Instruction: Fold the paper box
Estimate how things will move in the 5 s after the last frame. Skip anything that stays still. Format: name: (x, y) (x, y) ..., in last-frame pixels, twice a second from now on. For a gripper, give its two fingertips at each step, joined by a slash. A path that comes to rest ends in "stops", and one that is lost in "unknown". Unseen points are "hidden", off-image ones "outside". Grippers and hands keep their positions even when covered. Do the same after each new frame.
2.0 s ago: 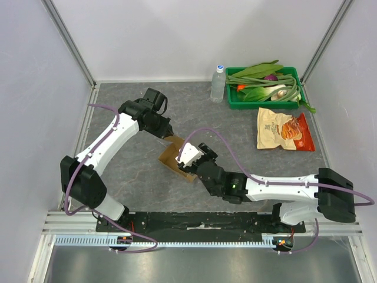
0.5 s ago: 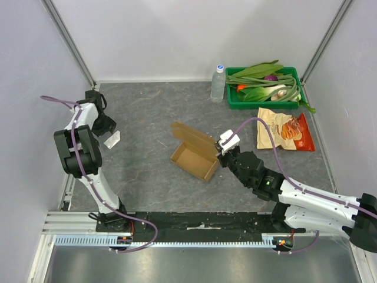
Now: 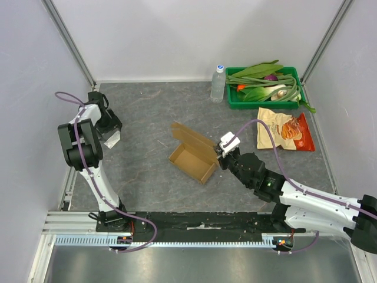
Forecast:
brown cardboard box: (194, 153) (193, 153) (192, 153) (192, 154) (192, 154) (192, 153) (192, 151) (193, 147) stops
small white plastic packet: (112, 140) (114, 143) (113, 141) (113, 143) (138, 149) (171, 156) (193, 159) (188, 157) stops
robot's left gripper: (106, 140)/(119, 131) (111, 151)/(123, 143) (106, 143)/(119, 136) (111, 141)/(115, 139) (114, 139)/(115, 139) (169, 152)/(171, 151) (187, 151)/(197, 147) (147, 132)/(159, 128) (157, 128)/(167, 128) (164, 135)/(172, 136) (169, 138)/(172, 138)
robot's right gripper: (214, 146)/(214, 146) (213, 147)/(213, 147) (213, 148)/(213, 148) (212, 148)/(212, 148) (213, 148)/(213, 148) (213, 145)/(213, 145) (214, 142)/(214, 142) (214, 133)/(214, 133) (216, 128)/(216, 128) (216, 129)/(217, 128) (215, 134)/(222, 128)

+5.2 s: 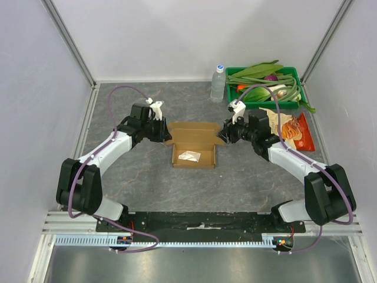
brown cardboard box: (194, 145) (194, 142) (195, 142) (196, 141) (198, 142) (197, 143) (196, 141) (199, 144) (202, 150) stops
small white plastic packet: (189, 156) (190, 155) (191, 156) (193, 155) (193, 156) (191, 157) (191, 154) (193, 154) (195, 157) stops
robot's left gripper: (169, 137)/(171, 138) (172, 138)/(172, 138) (172, 139)/(172, 139) (172, 141)/(172, 141) (173, 141)/(173, 141) (172, 141)/(173, 141) (172, 137)/(172, 137) (179, 135)/(179, 135) (181, 139)/(181, 139) (182, 142)/(182, 142) (181, 143)/(181, 143)
robot's right gripper: (217, 134)/(222, 130) (215, 137)/(215, 137) (214, 138)/(214, 138) (218, 137)/(228, 132) (217, 126)/(224, 121) (217, 130)/(217, 130) (214, 129)/(214, 129) (221, 131)/(221, 131) (224, 140)/(224, 140) stops

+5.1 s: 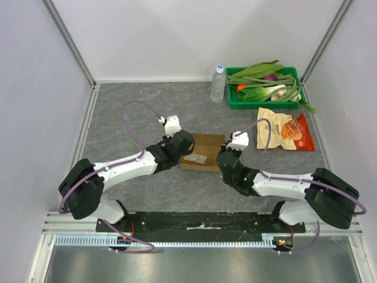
brown cardboard box: (203, 152) (203, 154) (203, 155) (200, 152) (198, 151) (198, 153) (196, 156) (195, 159) (194, 156) (192, 156) (195, 160)
robot's left gripper: (182, 143)/(182, 143) (182, 146)/(182, 146) (181, 149)/(181, 149) (178, 150)/(178, 150) (175, 151)/(175, 151) (174, 151)/(174, 151) (174, 151)/(174, 151) (166, 157)/(173, 156) (163, 159)/(173, 158) (182, 147)/(187, 146) (181, 161)/(186, 160)
robot's right gripper: (225, 142)/(225, 142) (224, 143)/(224, 143) (224, 146)/(224, 146) (223, 147)/(237, 148) (221, 135)/(240, 134) (203, 143)/(212, 129) (196, 144)/(199, 135) (193, 151)/(193, 151) (191, 165)/(193, 158) (195, 170)/(206, 160) (205, 167)/(209, 166)

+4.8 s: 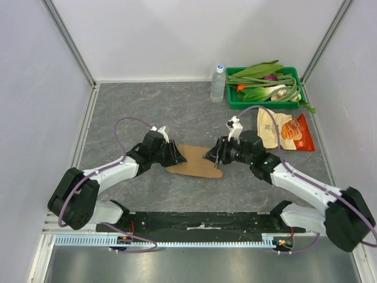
brown cardboard box: (195, 161) (195, 159) (197, 159) (198, 159) (199, 160) (200, 159) (200, 159) (199, 158) (189, 152) (191, 154) (194, 155)
robot's left gripper: (182, 161)/(186, 160) (175, 148)/(185, 147) (168, 160)/(179, 157) (165, 162)/(176, 158) (174, 162)/(183, 157) (173, 166)/(181, 160) (176, 168)/(184, 161) (183, 168)/(187, 162) (178, 162)/(182, 155) (175, 164)/(177, 156) (175, 169)/(176, 158)
robot's right gripper: (203, 156)/(210, 155) (207, 168)/(215, 166) (213, 148)/(218, 147) (214, 148)/(215, 148) (215, 148)/(215, 148) (215, 147)/(215, 147) (215, 147)/(215, 147) (215, 147)/(216, 147) (197, 151)/(208, 136) (188, 174)/(193, 154) (191, 165)/(194, 153)

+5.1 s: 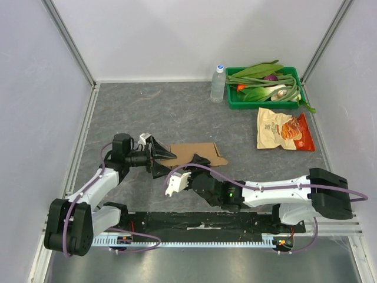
brown cardboard box: (194, 155) hidden (204, 149) stops
robot's left gripper: (173, 171)/(176, 157) (147, 157)/(157, 148) (157, 143)/(170, 140) (166, 141)/(177, 141) (177, 134)/(187, 136) (182, 136)/(187, 138) (186, 138)/(186, 138) (187, 138)/(187, 138) (186, 140)/(186, 140) (185, 141)/(185, 141) (183, 147)/(186, 146)
robot's right gripper: (191, 165)/(194, 155) (202, 157)/(205, 147) (201, 154)/(203, 145) (202, 159)/(207, 143) (203, 157)/(207, 142) (203, 156)/(207, 143) (204, 154)/(207, 144) stops

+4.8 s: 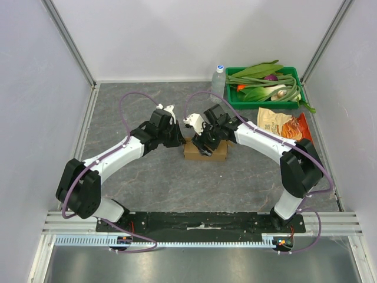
robot's right gripper: (202, 153)/(207, 143) (202, 153)/(207, 142) (202, 152)/(207, 142) (201, 149)/(211, 136) (232, 136)/(246, 131) (228, 140)/(235, 136) (228, 142)/(229, 141) (225, 141)/(225, 141) (223, 143)/(223, 143) (225, 145)/(225, 145) (222, 150)/(229, 147)

